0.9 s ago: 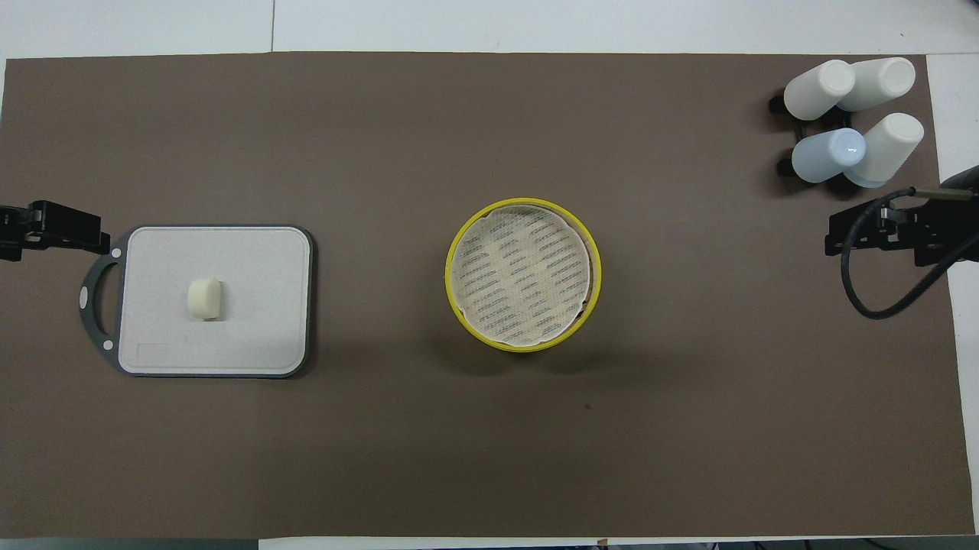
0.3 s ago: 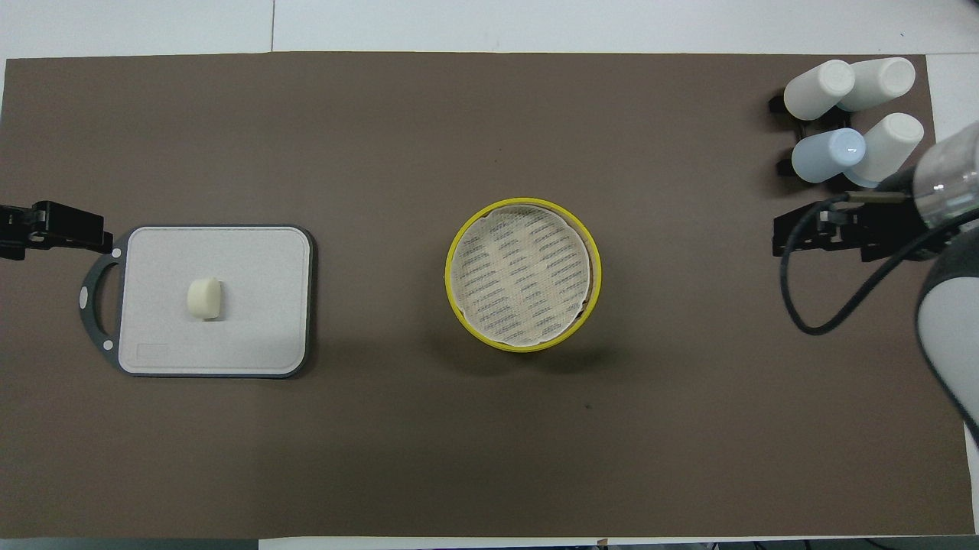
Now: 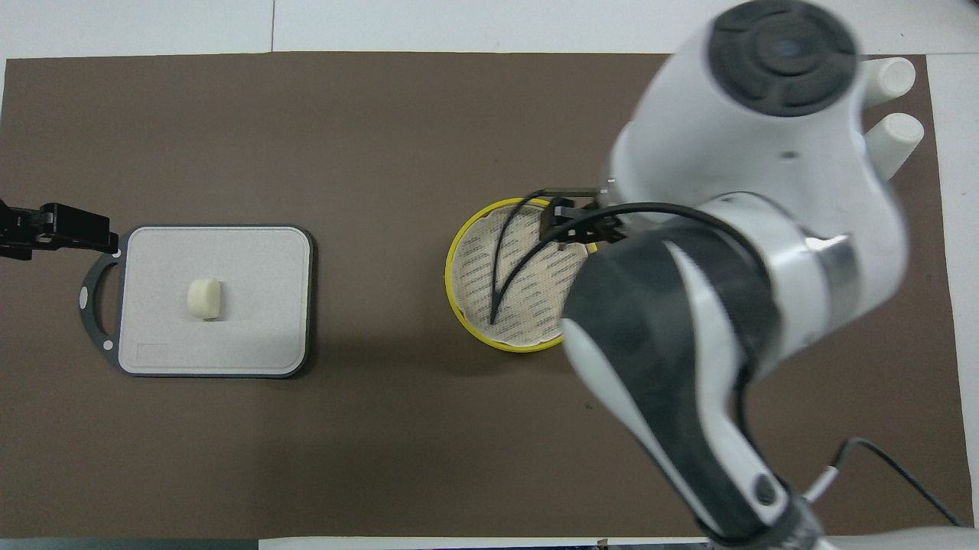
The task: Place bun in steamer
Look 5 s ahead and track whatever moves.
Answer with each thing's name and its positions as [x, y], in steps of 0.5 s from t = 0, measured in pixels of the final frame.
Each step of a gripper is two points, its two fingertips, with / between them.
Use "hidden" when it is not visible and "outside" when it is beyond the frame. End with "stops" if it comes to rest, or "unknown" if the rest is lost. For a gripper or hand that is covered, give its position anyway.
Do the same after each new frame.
pale cream bun: [205, 298] [205, 298] [205, 298] [205, 298] [209, 295] [231, 260] [398, 241] hidden hidden hidden [512, 273]
yellow-rimmed woven steamer lid: [523, 273] [523, 273] [523, 273] [523, 273] [542, 287] [680, 235] [800, 212] [839, 215] [831, 215] [808, 215] hidden
robot's left gripper: [109, 243]/[27, 250] [187, 282]/[124, 288] [231, 301]/[176, 306] [235, 297]/[182, 301] [221, 296]/[200, 298] [225, 263]/[202, 267] [405, 234]/[383, 243] [516, 272]/[496, 278] [519, 269]/[499, 274] [521, 258]/[467, 273] [310, 222]/[241, 241]
robot's right gripper: [641, 246]/[564, 241] [476, 270]/[412, 268] [482, 280]/[425, 279] [461, 289]/[436, 289] [460, 292]/[453, 293] [583, 242]/[576, 243] [722, 234]/[716, 236] [762, 244]/[756, 246] [759, 245]/[753, 247] [724, 237]/[718, 239] [521, 273]/[514, 273]

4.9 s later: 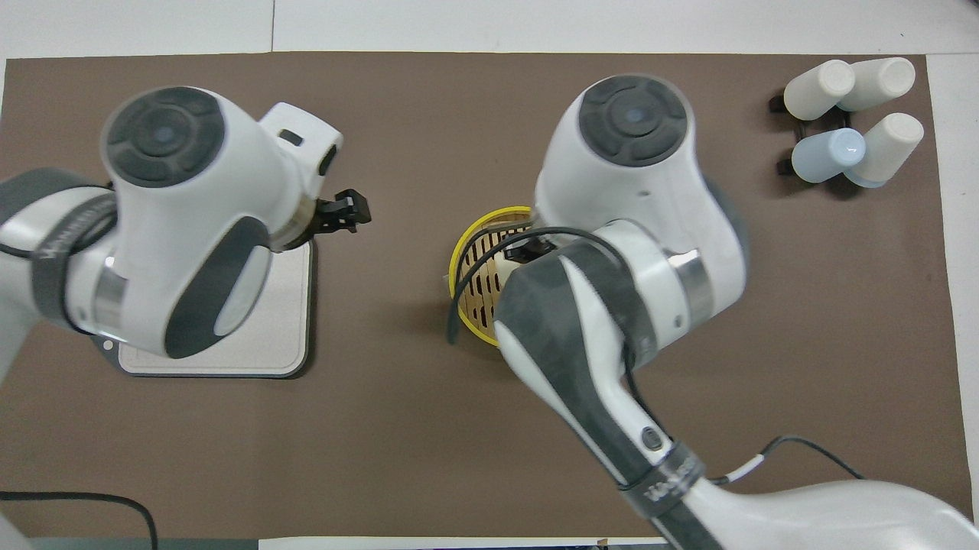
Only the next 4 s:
robot's left gripper: [339, 222]/[271, 242] [168, 233]/[92, 248] [115, 256]/[34, 266] [109, 272]/[27, 281] [108, 243]/[25, 252] [115, 245]/[34, 252] [107, 245]/[23, 252] stops
robot's right gripper: [547, 260]/[541, 261] [449, 284]/[443, 285] [452, 282]/[446, 283] [454, 282]/[444, 283] [532, 244]/[473, 245] [798, 236]/[717, 225] [872, 264]/[792, 262] [880, 258]/[799, 256] [886, 241]/[803, 240]

